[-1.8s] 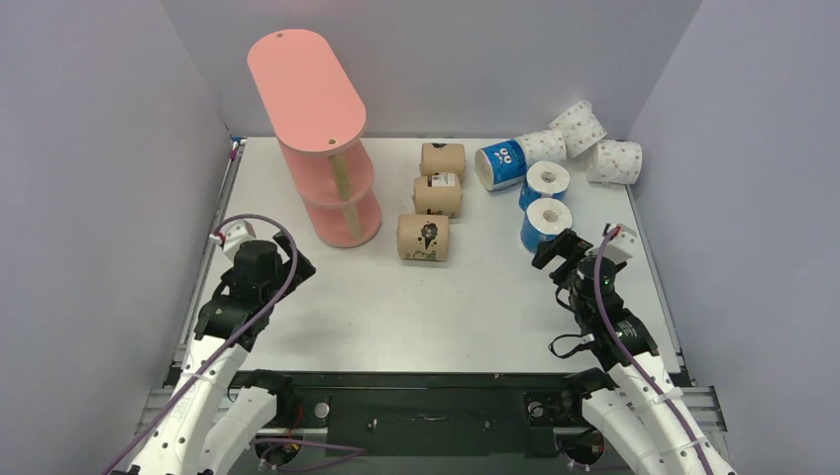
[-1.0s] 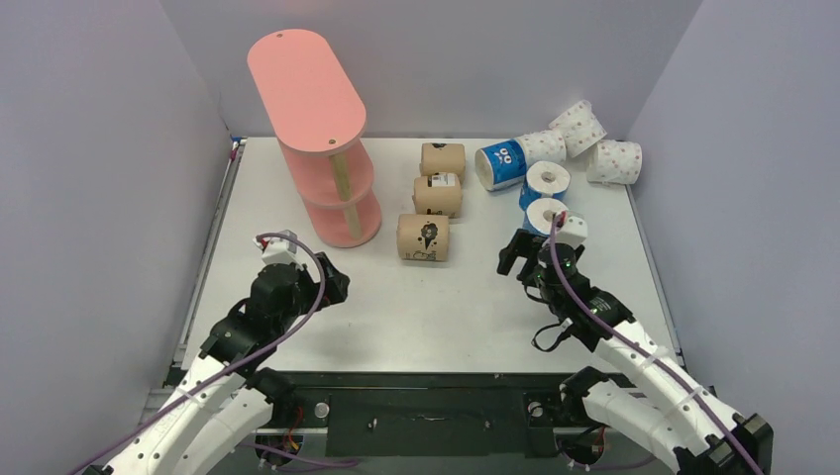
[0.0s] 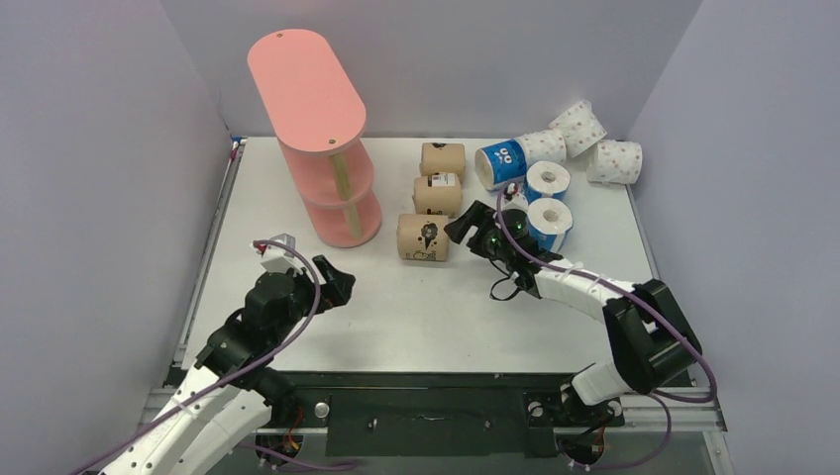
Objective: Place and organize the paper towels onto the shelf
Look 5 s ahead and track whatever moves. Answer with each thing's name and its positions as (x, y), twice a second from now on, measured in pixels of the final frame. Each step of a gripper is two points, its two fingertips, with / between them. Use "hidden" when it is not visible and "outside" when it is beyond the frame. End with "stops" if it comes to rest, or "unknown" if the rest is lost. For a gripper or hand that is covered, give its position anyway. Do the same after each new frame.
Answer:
brown-wrapped paper roll: (423, 237) (423, 237) (419, 235) (415, 232) (415, 234) (427, 245) (454, 275) (469, 288) stops
robot's right gripper: (446, 228)/(469, 239) (434, 227)/(452, 238) (428, 223)/(440, 231) (423, 221)/(435, 230) (421, 227)/(430, 233) (432, 233)/(438, 236) (452, 267)/(463, 264) (454, 299)/(465, 292) (449, 301)/(479, 284) (471, 267)/(492, 263) (450, 254)/(459, 256)

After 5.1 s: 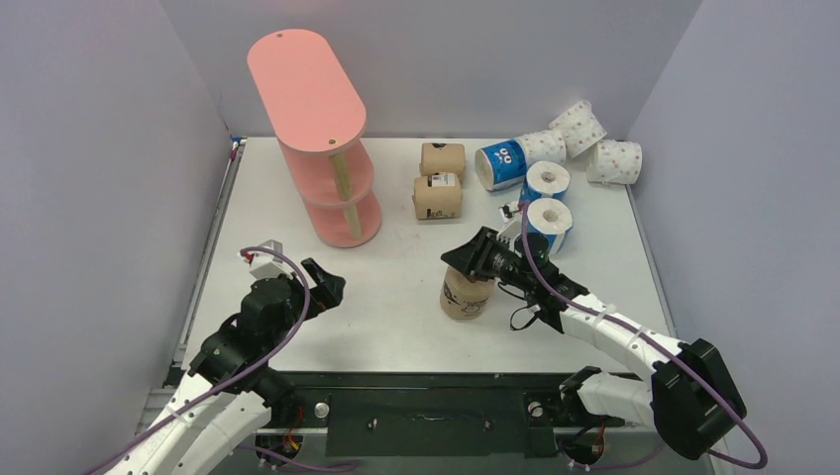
pink three-tier shelf: (320, 138) (320, 138) (320, 138) (320, 138) (320, 138) (320, 138) (320, 138) (321, 138) (322, 140) (325, 164) (328, 181)
robot's left gripper: (308, 291)/(342, 278) (312, 293)/(345, 280) (311, 293)/(344, 280) (301, 282)/(335, 268) (276, 262)/(307, 237) (290, 234)/(301, 204) (304, 213)/(309, 189) (313, 197)/(314, 184) (322, 195)/(322, 189) (325, 225)/(326, 219) (330, 248)/(331, 242)
robot's right gripper: (443, 256)/(451, 257) (434, 277)/(440, 278) (432, 271)/(446, 272) (471, 254)/(498, 256) (480, 268)/(509, 271) (481, 263)/(510, 266) (482, 264)/(507, 265) (484, 269)/(508, 271) (484, 270)/(508, 271) (488, 275)/(513, 275) (486, 277)/(516, 277)

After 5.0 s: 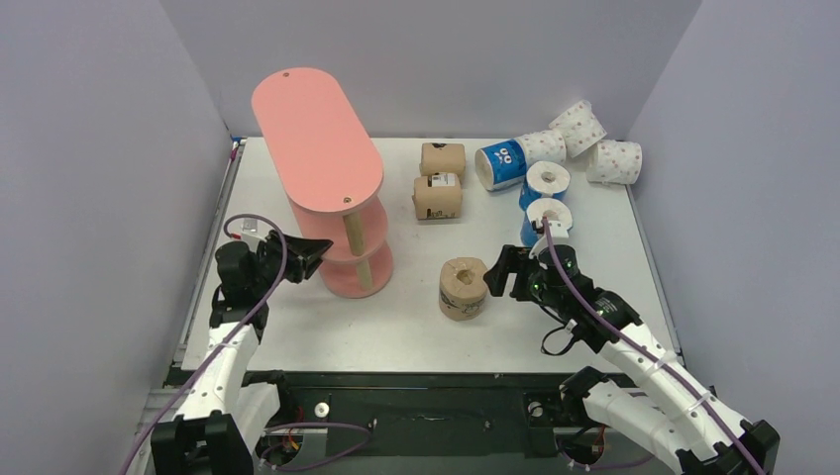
brown-wrapped paper roll: (463, 289) (463, 289) (463, 289) (464, 287) (462, 267) (453, 224) (430, 164) (381, 154) (360, 162) (350, 166) (348, 166)
robot's left gripper: (329, 249)/(330, 243) (302, 265)/(318, 242) (271, 289)/(291, 260) (274, 293)/(294, 264) (276, 291)/(295, 262) (277, 290)/(296, 262) (282, 285)/(298, 256) (283, 280)/(299, 251) (283, 280)/(299, 251) (283, 276)/(298, 248) (286, 274)/(302, 245)
robot's right gripper: (486, 276)/(517, 276) (474, 275)/(506, 275) (471, 279)/(502, 277) (469, 277)/(491, 276) (467, 249)/(483, 249) (463, 204)/(477, 204) (448, 143)/(463, 143) (388, 128)/(405, 126) (353, 131)/(370, 129) (331, 130)/(363, 128) (343, 130)/(380, 125)

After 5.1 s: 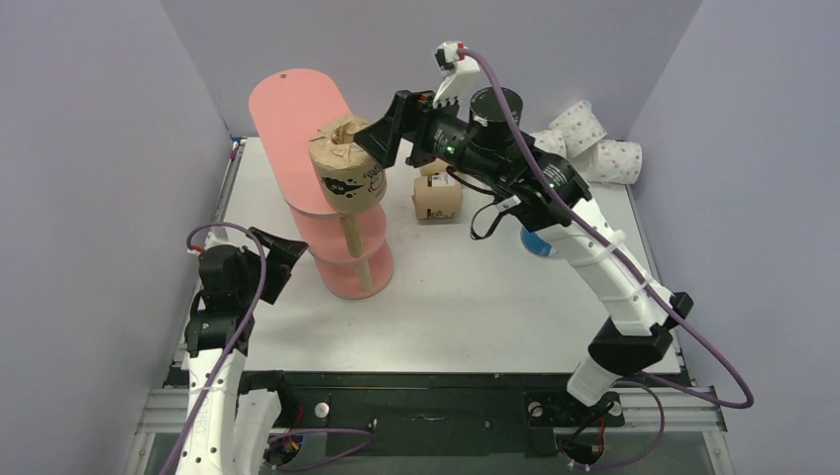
brown-wrapped paper roll: (348, 165) (348, 165) (343, 162) (329, 151) (313, 134) (305, 121) (300, 107) (303, 96) stops
robot's left gripper: (288, 272)/(304, 243) (295, 271)/(310, 244) (295, 269)/(311, 242) (295, 272)/(312, 246) (294, 274)/(311, 248) (294, 277)/(311, 250) (293, 279)/(311, 252) (293, 280)/(311, 252) (293, 281)/(310, 254) (292, 287)/(311, 261) (297, 295)/(316, 270)
robot's right gripper: (356, 135)/(392, 126) (384, 183)/(418, 162) (358, 189)/(390, 163) (334, 186)/(367, 162) (316, 169)/(351, 148) (306, 154)/(340, 134) (306, 144)/(341, 127) (309, 133)/(345, 119) (324, 158)/(361, 139) (452, 205)/(488, 196) (527, 218)/(554, 235)

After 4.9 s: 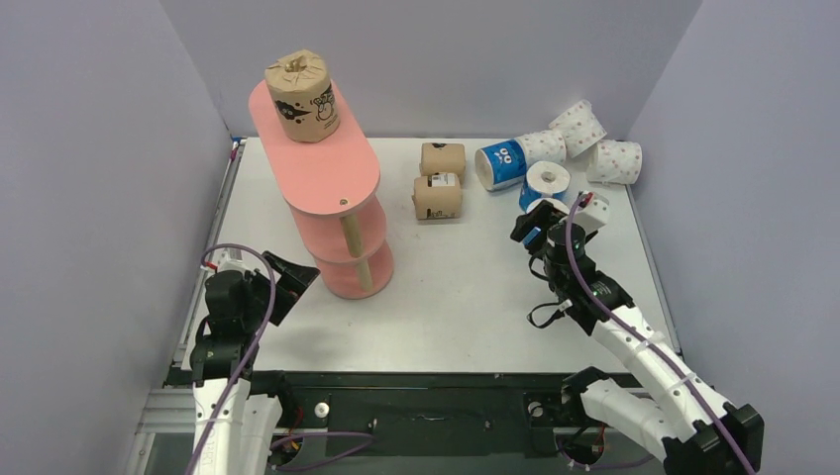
blue-wrapped paper roll: (546, 227) (546, 227) (546, 227) (534, 228) (507, 234) (448, 315) (440, 319) stops
robot's right gripper: (520, 218)/(549, 233) (554, 220)/(576, 244) (552, 219)/(570, 241) (554, 221)/(565, 234) (517, 229)/(533, 237) (451, 305)/(468, 298) (438, 310)/(466, 297) (449, 282)/(486, 279) (451, 300)/(482, 300) (448, 309)/(472, 309) (446, 313)/(464, 312)

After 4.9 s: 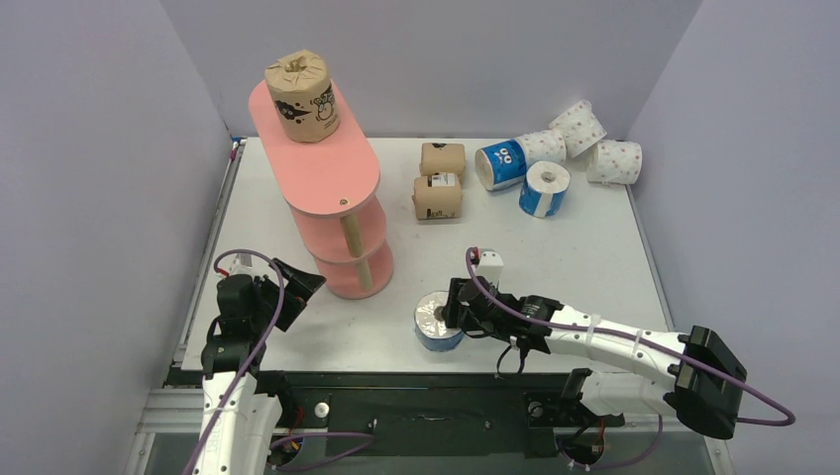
blue-wrapped paper roll: (440, 321) (444, 284) (430, 246) (417, 209) (400, 188) (379, 196) (372, 202) stops
robot's right gripper: (445, 313)/(465, 312) (452, 275)/(472, 274) (448, 196)/(467, 199) (427, 187)/(446, 190) (412, 174)/(429, 179) (387, 181)/(405, 184) (377, 185)/(398, 189) (371, 185)/(398, 190) (381, 183)/(410, 189) (432, 182)/(449, 188) (415, 180)/(434, 188)

